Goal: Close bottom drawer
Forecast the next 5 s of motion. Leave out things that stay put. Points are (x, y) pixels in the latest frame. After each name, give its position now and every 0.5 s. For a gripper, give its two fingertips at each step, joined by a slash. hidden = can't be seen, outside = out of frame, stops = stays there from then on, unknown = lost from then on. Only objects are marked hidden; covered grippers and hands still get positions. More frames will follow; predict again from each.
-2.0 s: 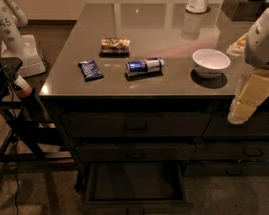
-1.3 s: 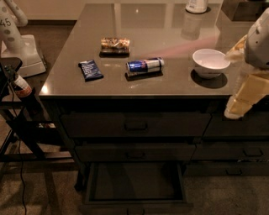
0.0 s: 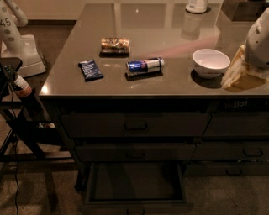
robot gripper with yellow fingers: (224, 88)/(222, 84) (221, 106)/(220, 102) (211, 140)/(210, 136) (206, 163)/(204, 159) (204, 171)/(203, 167) (193, 192)/(191, 190) (178, 213)/(176, 213) (177, 213)/(175, 213) (170, 213)/(169, 213) (165, 213)/(163, 213) (161, 213)/(160, 213)

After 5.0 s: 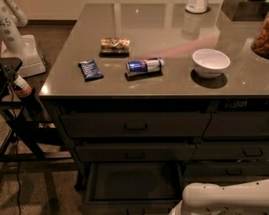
dark gray drawer with black handle: (136, 186) (136, 186) (136, 186) (136, 186) (136, 186) (136, 186) (136, 186) (136, 185) (136, 184) (136, 177) (135, 176)
robot gripper with yellow fingers: (161, 213)/(160, 213) (164, 213)/(162, 213) (164, 213)/(162, 213) (163, 213)/(162, 213) (162, 213)/(161, 213) (161, 213)/(160, 213) (161, 213)/(161, 212) (160, 213)/(160, 210) (160, 210)/(160, 207) (158, 206)/(158, 202) (157, 203)/(157, 200)

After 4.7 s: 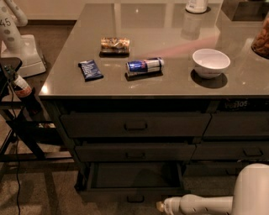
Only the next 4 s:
dark gray drawer with black handle: (135, 176) (135, 176) (135, 172) (135, 168) (135, 164) (135, 161) (135, 159) stops
robot gripper with yellow fingers: (158, 206)/(158, 202) (156, 202)/(156, 198) (156, 196)/(156, 193) (156, 192)/(156, 188) (156, 188)/(157, 185) (156, 183)/(157, 180) (156, 178)/(157, 175) (157, 176)/(157, 172) (158, 180)/(159, 177)

